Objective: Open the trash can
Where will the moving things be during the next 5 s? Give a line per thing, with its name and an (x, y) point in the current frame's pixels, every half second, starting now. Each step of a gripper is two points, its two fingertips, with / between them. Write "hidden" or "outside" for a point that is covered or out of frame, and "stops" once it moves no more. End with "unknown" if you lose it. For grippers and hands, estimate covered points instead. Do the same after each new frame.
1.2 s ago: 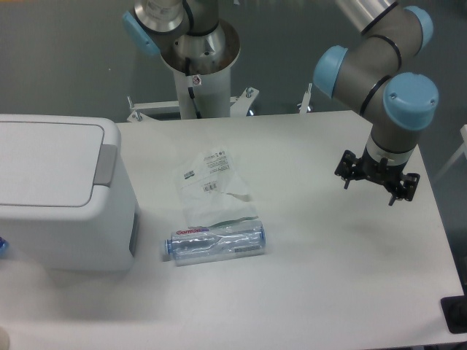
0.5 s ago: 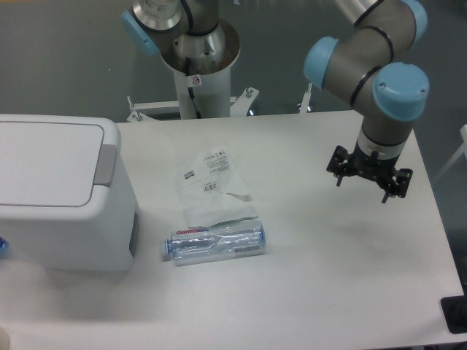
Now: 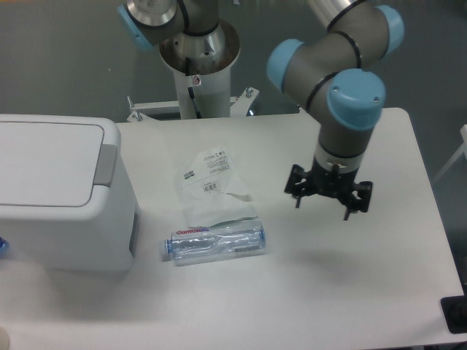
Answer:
gripper: (346, 215)/(301, 204) (294, 228)/(246, 224) (215, 208)/(161, 199) (175, 166)/(122, 152) (170, 174)/(117, 161) (159, 180)/(107, 167) (160, 181)/(108, 167) (161, 183)/(109, 170) (197, 183)/(145, 173) (299, 190)/(252, 182) (350, 197)/(308, 179)

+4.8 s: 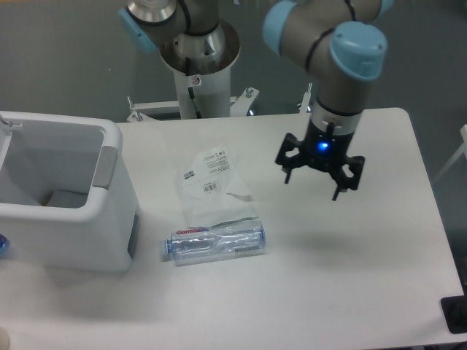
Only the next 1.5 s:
gripper: (334, 196)/(291, 181) (377, 191)/(335, 174) stops

